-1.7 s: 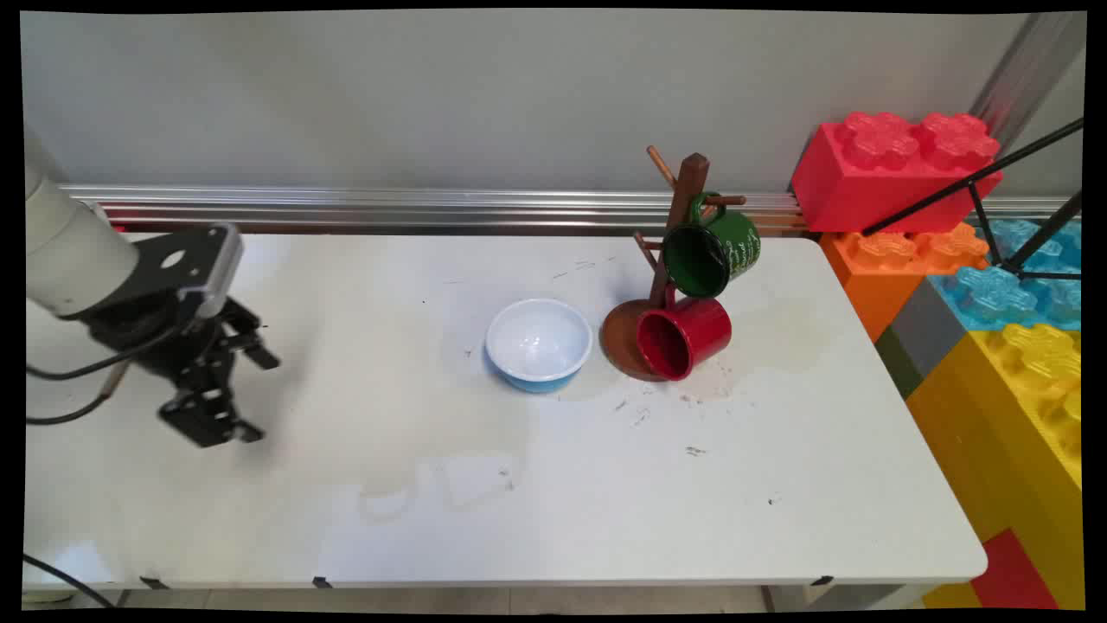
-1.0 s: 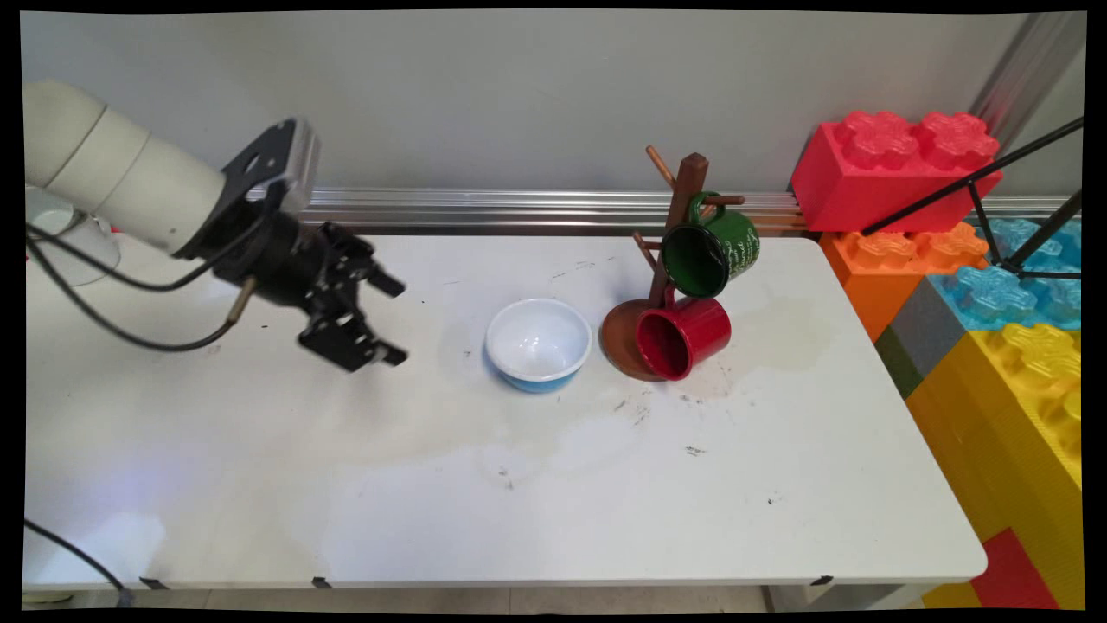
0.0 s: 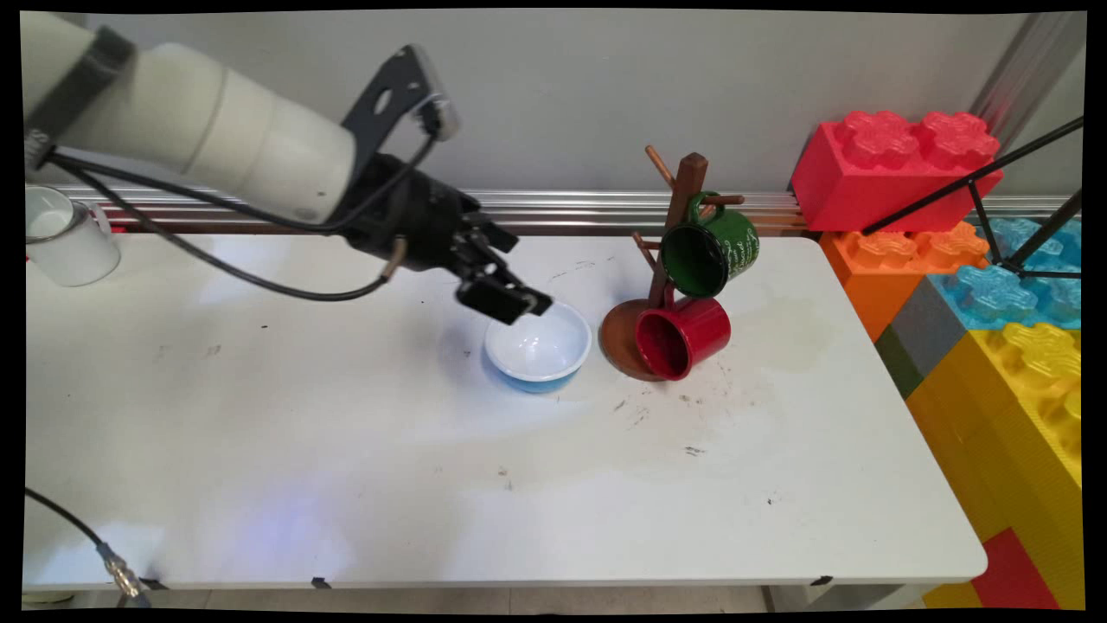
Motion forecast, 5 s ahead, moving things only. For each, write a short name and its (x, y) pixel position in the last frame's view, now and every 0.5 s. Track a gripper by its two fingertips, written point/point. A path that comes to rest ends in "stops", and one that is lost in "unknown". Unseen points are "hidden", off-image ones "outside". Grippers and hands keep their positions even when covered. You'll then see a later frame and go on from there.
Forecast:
robot gripper: (547, 306)/(514, 242) (610, 291)/(568, 231) (675, 282)/(623, 226) (720, 283)/(665, 230) (744, 287)/(688, 234) (764, 286)/(706, 234) (777, 279)/(716, 232) (785, 273)/(721, 229) (785, 273)/(721, 230) (780, 269)/(722, 232) (765, 266)/(723, 239)

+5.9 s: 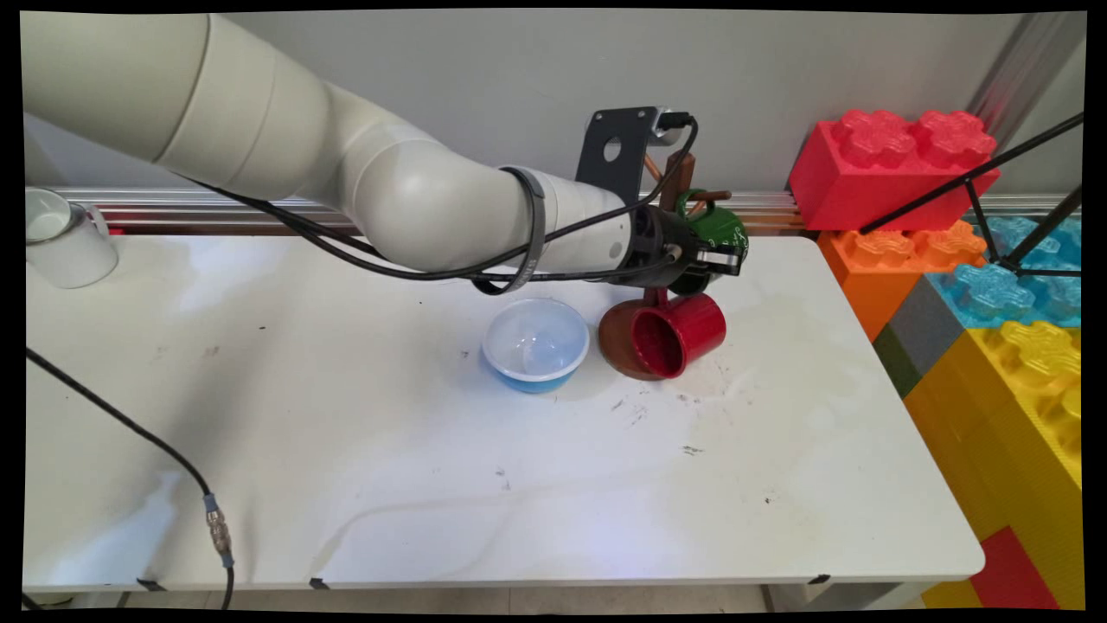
green mug: (701, 247) (701, 244) (715, 239) (733, 238) (762, 239) (775, 250) (757, 275) (733, 296) (681, 315) (616, 349) (578, 372)
robot gripper: (739, 261)/(726, 251) (737, 258)/(725, 248) (749, 253)/(737, 242) (765, 254)/(753, 244) (793, 254)/(781, 244) (804, 267)/(792, 257) (785, 295)/(773, 283) (761, 316)/(749, 304) (704, 340)/(696, 326) (632, 379)/(626, 363) (591, 405)/(587, 389)

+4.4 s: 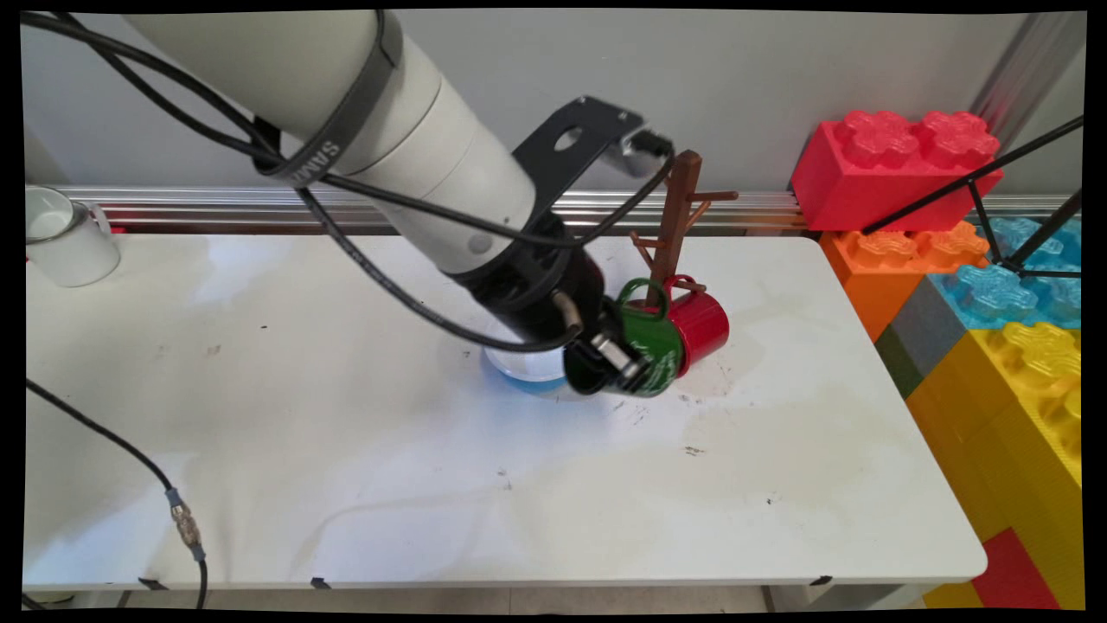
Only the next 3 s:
green mug: (624, 344) (582, 367) (569, 390) (567, 412) (566, 423) (559, 431) (553, 440)
robot gripper: (642, 374)/(635, 358) (595, 400)/(591, 384) (588, 423)/(583, 407) (593, 442)/(586, 427) (594, 454)/(586, 439) (585, 462)/(577, 448) (576, 471)/(569, 457)

